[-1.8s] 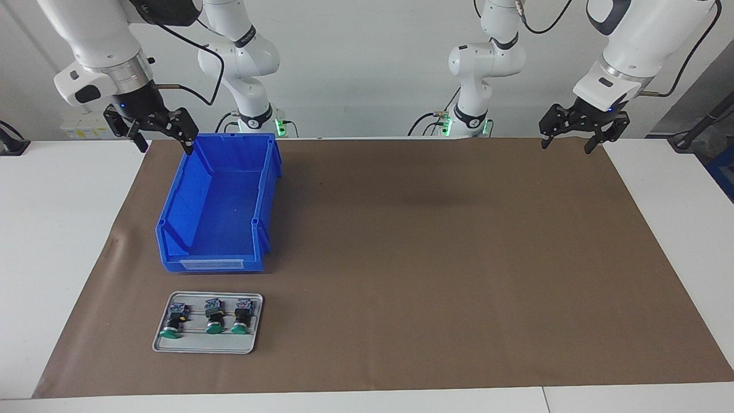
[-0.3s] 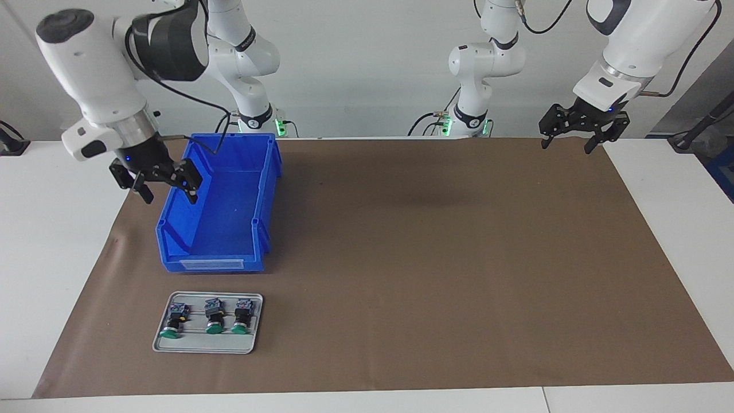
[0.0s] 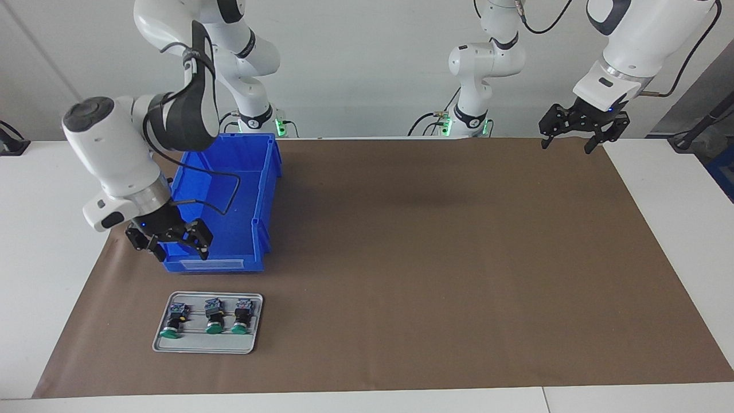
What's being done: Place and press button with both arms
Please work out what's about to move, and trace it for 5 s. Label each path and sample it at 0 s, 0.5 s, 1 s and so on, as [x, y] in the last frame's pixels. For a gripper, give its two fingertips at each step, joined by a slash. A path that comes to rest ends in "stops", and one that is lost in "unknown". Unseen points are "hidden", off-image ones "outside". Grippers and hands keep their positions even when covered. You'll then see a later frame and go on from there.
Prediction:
green push button: [214, 315] [214, 315] [214, 315] [214, 316] [211, 318] [196, 296] [244, 267] [327, 238] [380, 231] [417, 231] [421, 230]
robot's right gripper: [164, 258]/[204, 256] [181, 305]/[218, 300] [193, 316]/[225, 308] [199, 316]/[224, 309] [204, 317]/[219, 313] [185, 296]/[203, 296] [242, 257]/[256, 267] [331, 231]/[338, 243] [400, 220]/[406, 231] [419, 228]/[424, 238] [423, 226]/[427, 235]

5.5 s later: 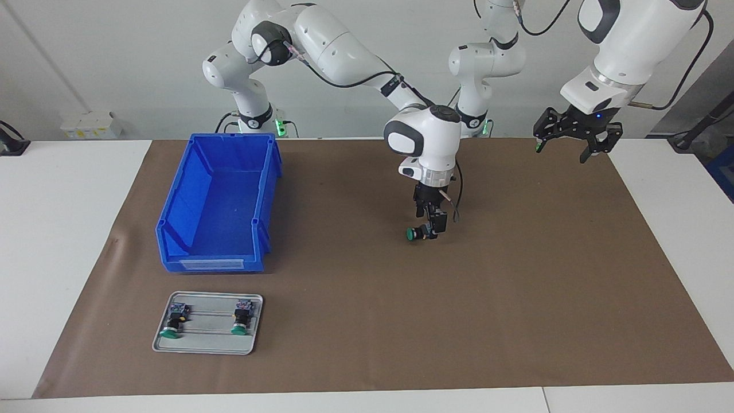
green push button: [421, 232] [421, 232] [421, 232] [421, 232] [420, 233] [420, 234] [423, 236] [426, 238] [431, 241] [442, 245] [442, 245]
robot's left gripper: [542, 149]/[583, 157] [519, 161]/[553, 180] [467, 184]/[485, 208] [434, 208]/[447, 231] [411, 223]/[423, 245] [402, 225]/[413, 246] [405, 226]/[414, 244] [410, 234]/[416, 244] [424, 242]/[431, 252] [436, 245]/[444, 256] [430, 243]/[437, 254]
robot's right gripper: [421, 218]/[433, 238] [377, 220]/[399, 239] [276, 215]/[305, 231] [181, 184]/[219, 196] [129, 130]/[172, 137] [135, 142]/[179, 147] [143, 148]/[186, 151] stops

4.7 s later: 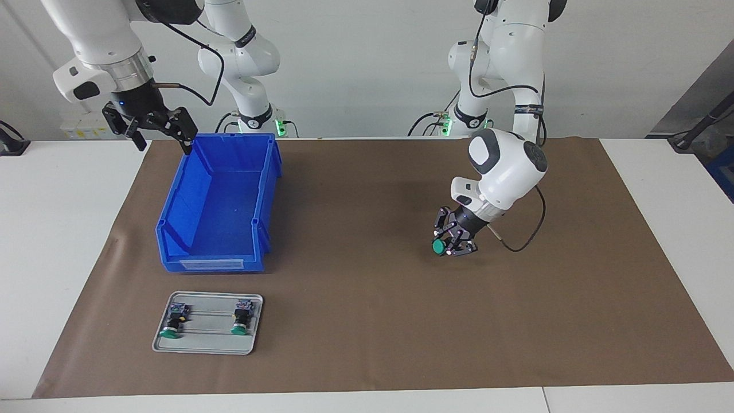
green push button: [444, 245] [441, 244] [433, 238] [431, 223] [426, 217] stops
robot's left gripper: [435, 244]/[442, 255] [431, 242]/[439, 253] [423, 236]/[432, 246] [423, 219]/[431, 229] [417, 211]/[424, 221] [414, 207]/[425, 221] [416, 204]/[432, 223] [437, 203]/[451, 223] [466, 205]/[479, 227] [485, 201]/[499, 223] [481, 210]/[481, 210]

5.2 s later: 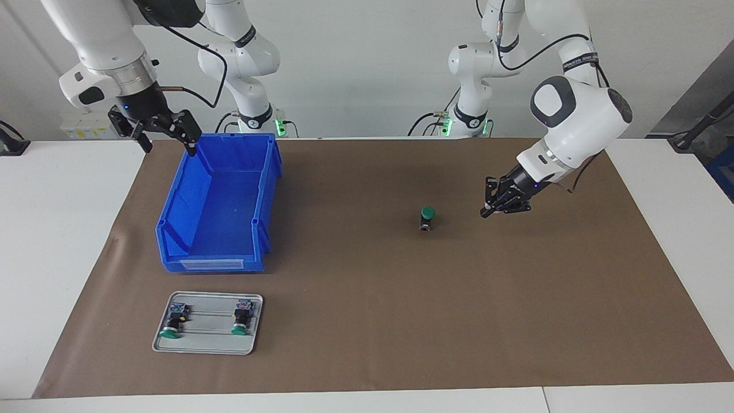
robot's left gripper: [484, 215]/[484, 215] [458, 215]/[458, 215] [435, 211]/[435, 211] [433, 216]/[433, 216] [451, 208]/[456, 209] [494, 205]/[528, 207] [538, 167]/[578, 170] [545, 152]/[586, 155] stops
robot's right gripper: [150, 150]/[192, 153] [150, 150]/[192, 153] [150, 150]/[192, 153] [150, 150]/[192, 153] [150, 150]/[192, 153] [175, 153]/[218, 155] [286, 178]/[325, 181] [379, 200]/[412, 204] [414, 214]/[445, 218] stops

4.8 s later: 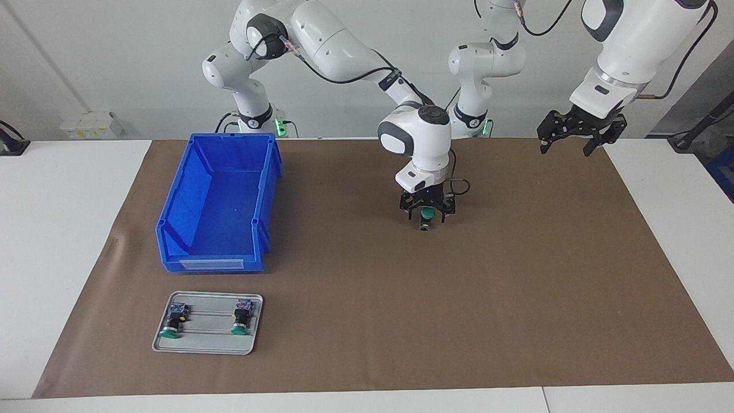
green push button: [427, 218] [427, 218] [411, 218] [386, 217] [333, 218] [252, 224] [216, 227] [222, 228] stops
robot's right gripper: [412, 219]/[442, 222] [414, 218]/[442, 220] [421, 223]/[432, 224] [407, 225]/[419, 226] [326, 220]/[340, 221] [242, 225]/[256, 225] [210, 228]/[222, 227] [220, 230]/[231, 230] [217, 230]/[236, 229] [200, 227]/[233, 227] [165, 195]/[204, 194]

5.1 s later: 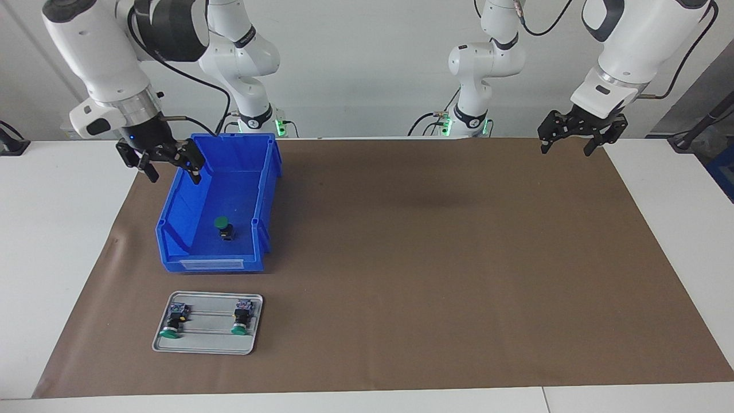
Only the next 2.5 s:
robot's right gripper: [157, 180]/[196, 182] [123, 148]/[164, 154] [135, 147]/[179, 151] [137, 151]/[181, 155] stops

